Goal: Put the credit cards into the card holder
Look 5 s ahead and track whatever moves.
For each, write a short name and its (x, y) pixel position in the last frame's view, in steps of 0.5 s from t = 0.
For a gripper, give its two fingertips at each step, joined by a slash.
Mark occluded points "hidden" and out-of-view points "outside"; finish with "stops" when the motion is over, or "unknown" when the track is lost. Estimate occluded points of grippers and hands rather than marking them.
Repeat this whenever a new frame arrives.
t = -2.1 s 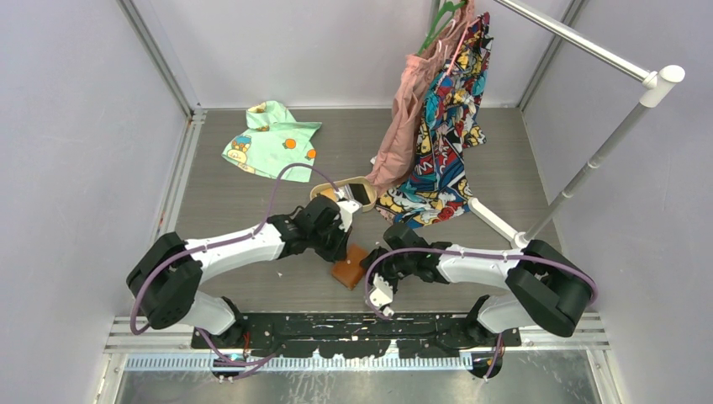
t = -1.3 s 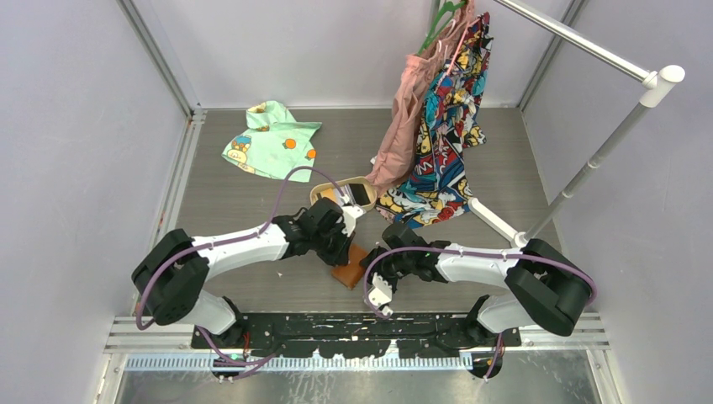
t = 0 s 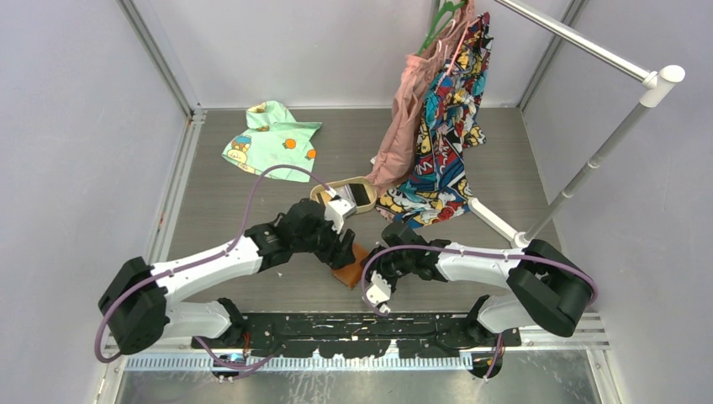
robot's left gripper: (342, 245)/(355, 258) (340, 254)/(350, 264) (345, 254)/(348, 256) (347, 255)/(348, 256) (348, 256)/(349, 257) stops

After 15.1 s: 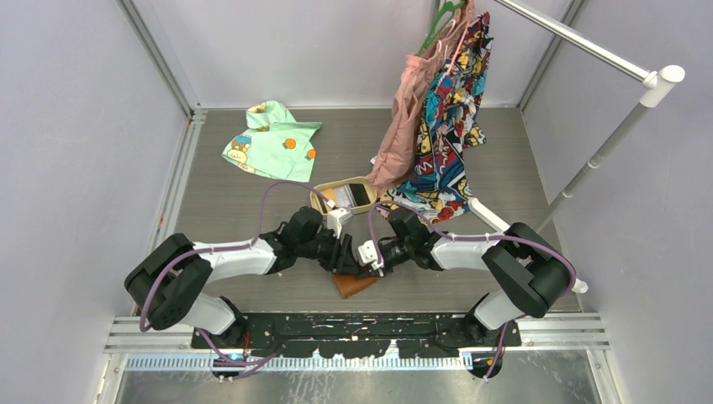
robot's left gripper: (353, 266)/(361, 272) (353, 267)/(361, 274) (353, 268)/(360, 274) (353, 268)/(360, 273) (353, 268)/(360, 272) (352, 267)/(360, 271) (352, 267)/(361, 270) (354, 257)/(365, 263) (324, 266)/(333, 270) (321, 277)/(328, 274) (322, 279)/(330, 276)
robot's right gripper: (355, 278)/(352, 270) (355, 279)/(352, 272) (355, 279)/(352, 272) (354, 278)/(352, 271) (354, 277)/(353, 271) (354, 276)/(353, 271) (353, 277)/(352, 270) (371, 263)/(365, 245) (379, 267)/(367, 236) (352, 268)/(345, 254) (352, 273)/(347, 260)

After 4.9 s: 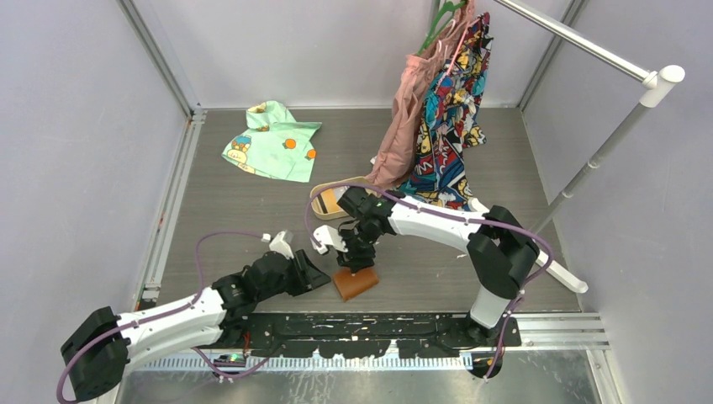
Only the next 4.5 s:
brown leather card holder: (355, 279) (355, 279) (354, 271) (353, 258) stops
robot's left gripper: (321, 280)/(329, 277) (327, 281)/(336, 278) (333, 272)/(341, 270) (337, 246)/(339, 245) (347, 255)/(348, 255) stops
robot's right gripper: (352, 272)/(347, 259) (351, 273)/(348, 265) (349, 262)/(349, 262) (357, 238)/(357, 238) (355, 241)/(355, 241) (354, 245)/(354, 245) stops

